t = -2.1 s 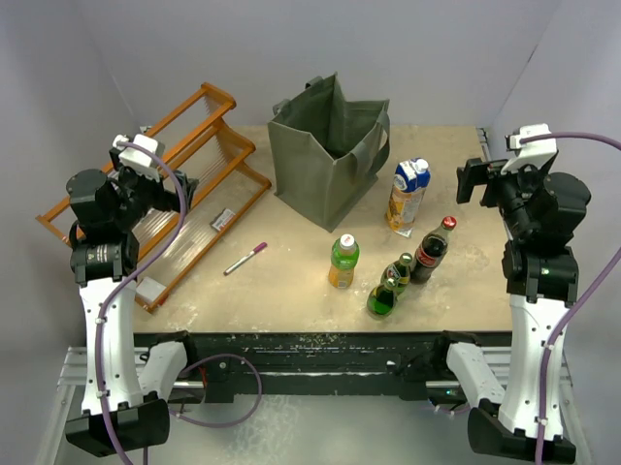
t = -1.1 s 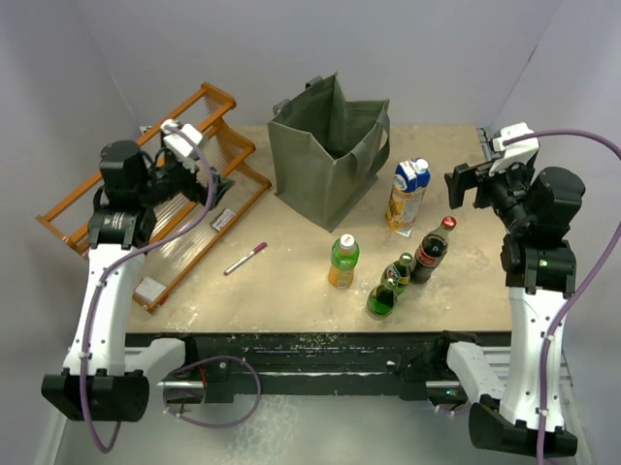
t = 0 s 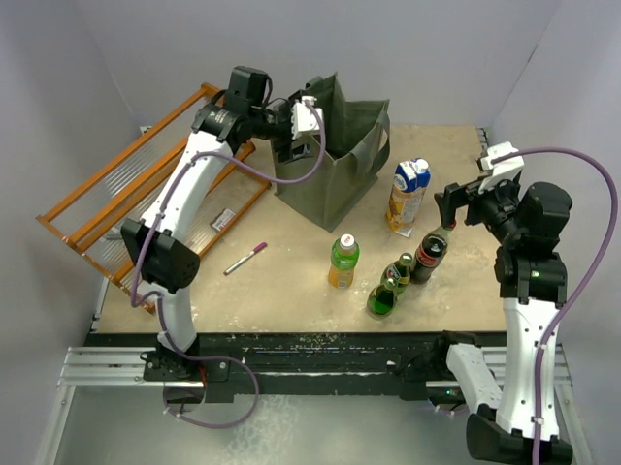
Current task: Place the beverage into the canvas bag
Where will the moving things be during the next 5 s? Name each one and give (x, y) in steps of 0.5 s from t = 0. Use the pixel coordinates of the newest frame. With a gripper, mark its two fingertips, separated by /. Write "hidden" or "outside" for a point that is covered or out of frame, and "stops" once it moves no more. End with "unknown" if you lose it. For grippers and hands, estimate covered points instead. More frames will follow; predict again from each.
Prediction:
green canvas bag: (328, 152) (328, 152) (318, 165) (307, 178) (300, 189) stops
pineapple juice carton: (408, 197) (408, 197) (408, 197) (408, 197) (408, 197) (408, 197) (408, 197) (404, 187) (389, 143) (374, 99) (317, 113)
robot's left gripper: (313, 122)/(314, 154) (312, 146)/(312, 156) (308, 183)/(308, 183) (289, 207)/(289, 207) (296, 211)/(296, 212) (302, 208)/(300, 229) (293, 178)/(296, 218) (255, 145)/(277, 177) (243, 137)/(272, 163) (266, 154)/(285, 185) (279, 175)/(289, 205)
robot's right gripper: (437, 193)/(478, 177) (436, 195)/(477, 179) (433, 195)/(473, 179) (429, 192)/(466, 173) (420, 183)/(455, 168) (405, 178)/(439, 164) (400, 179)/(429, 168) (404, 176)/(424, 168) (412, 143)/(434, 134) (388, 75)/(413, 59) (316, 89)/(335, 70)

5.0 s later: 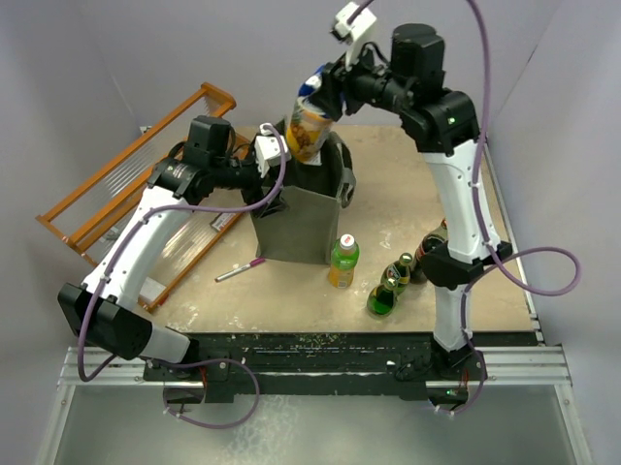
green canvas bag: (301, 192) (301, 192) (301, 192) (301, 192) (303, 191) (307, 192) (309, 192) (316, 191) (316, 189) stops
pineapple juice carton: (312, 115) (315, 129) (321, 137) (314, 157) (315, 152) (315, 174) (317, 180) (325, 187) (327, 185) (331, 185) (334, 184)
robot's left gripper: (279, 176)/(289, 206) (279, 181)/(288, 210) (279, 185)/(285, 216) (282, 195)/(285, 219) (282, 215)/(282, 218) (281, 212)/(282, 214) (281, 210)/(281, 210) (281, 206)/(281, 206) (280, 199)/(280, 199) stops
robot's right gripper: (311, 93)/(329, 75) (312, 106)/(329, 87) (318, 115)/(334, 94) (302, 135)/(315, 117) (303, 125)/(318, 109) (302, 153)/(313, 135) (308, 157)/(317, 139) (317, 171)/(325, 153) (320, 172)/(327, 154) (328, 173)/(337, 154) (333, 173)/(344, 153)

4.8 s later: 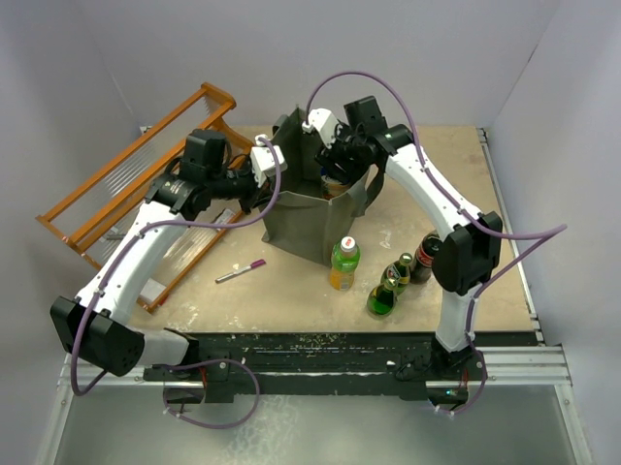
Coca-Cola bottle: (431, 252) (431, 252) (431, 252) (431, 252) (431, 252) (431, 252) (431, 252) (431, 252) (431, 252) (433, 241) (422, 192)
robot's left gripper: (280, 196)/(280, 196) (281, 196)/(281, 196) (281, 195)/(281, 195) (283, 188)/(284, 189) (283, 164)/(292, 189) (269, 159)/(285, 193) (265, 164)/(283, 197) (266, 164)/(283, 199) (269, 168)/(284, 203) (272, 170)/(287, 206) (283, 172)/(293, 210)
robot's right gripper: (331, 173)/(342, 154) (336, 165)/(351, 141) (338, 155)/(356, 128) (339, 137)/(363, 110) (380, 162)/(409, 135) (437, 196)/(473, 176) (431, 228)/(461, 209) (431, 235)/(452, 223) (437, 230)/(447, 225) (440, 216)/(451, 210) (456, 139)/(469, 133)

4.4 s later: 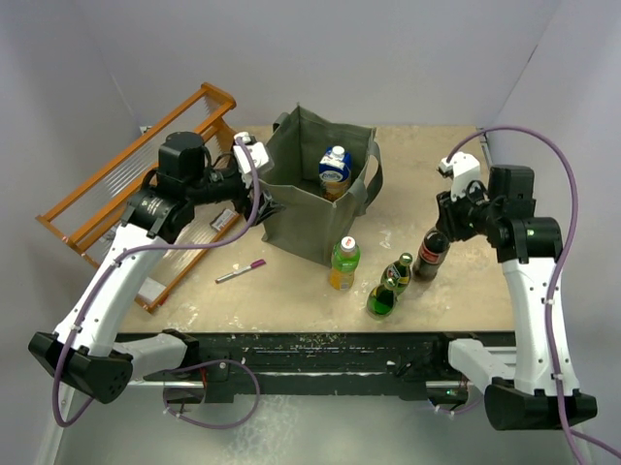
Coca-Cola bottle: (435, 248) (423, 199) (412, 150) (397, 106) (352, 101) (320, 108) (312, 115) (310, 107) (304, 120) (299, 134) (304, 152)
robot's left gripper: (270, 169)/(285, 204) (280, 172)/(291, 209) (300, 177)/(306, 211) (310, 197)/(311, 211) (315, 207)/(315, 208) (314, 209)/(314, 214) (306, 204)/(306, 227) (304, 202)/(305, 225) (301, 200)/(303, 223) (300, 199)/(301, 222) (291, 201)/(294, 223)
robot's right gripper: (439, 223)/(450, 217) (453, 153)/(466, 147) (442, 85)/(456, 78) (402, 49)/(415, 41) (336, 47)/(347, 38) (304, 64)/(313, 55) (291, 66)/(299, 58) (296, 58)/(305, 49) (286, 65)/(294, 56) (277, 87)/(284, 80) (294, 121)/(300, 115)

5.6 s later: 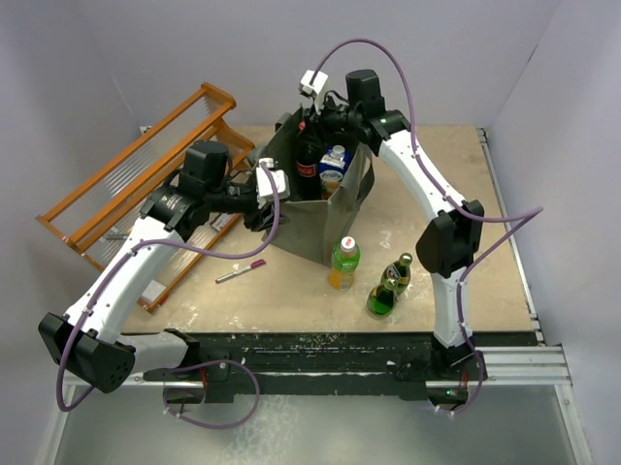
robot's left gripper: (288, 201)/(290, 219) (288, 201)/(290, 220) (288, 201)/(291, 220) (288, 201)/(291, 220) (288, 201)/(290, 220) (288, 198)/(291, 218) (286, 179)/(292, 203) (300, 184)/(304, 217) (347, 232)/(339, 264) (354, 236)/(348, 268) (352, 243)/(349, 262)
robot's right gripper: (299, 135)/(303, 127) (297, 146)/(300, 137) (299, 144)/(304, 135) (305, 138)/(310, 129) (308, 117)/(319, 103) (305, 118)/(319, 100) (325, 112)/(348, 84) (386, 162)/(412, 140) (408, 198)/(432, 180) stops

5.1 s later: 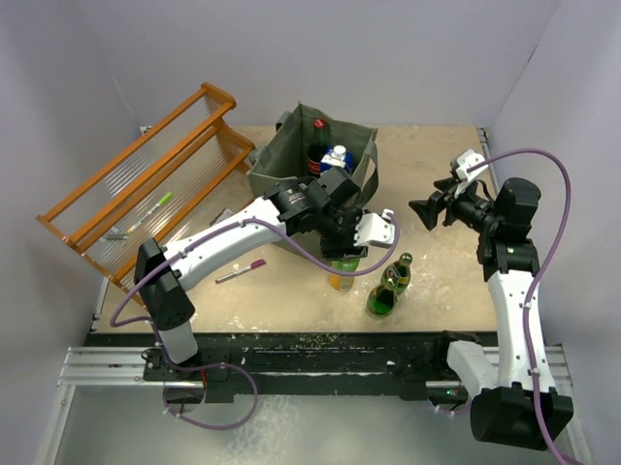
green-labelled plastic tea bottle: (344, 264) (346, 264) (344, 262) (353, 226) (354, 162) (333, 125) (305, 145) (290, 150) (295, 162) (296, 175) (295, 176)
robot's left gripper: (353, 244)/(350, 262) (357, 248)/(355, 259) (350, 252)/(349, 264) (358, 210)/(357, 225) (364, 128)/(370, 145) (356, 76)/(366, 89) (318, 106)/(327, 115) (294, 114)/(304, 122) (299, 130)/(308, 138) (300, 150)/(307, 158) (300, 152)/(307, 159)

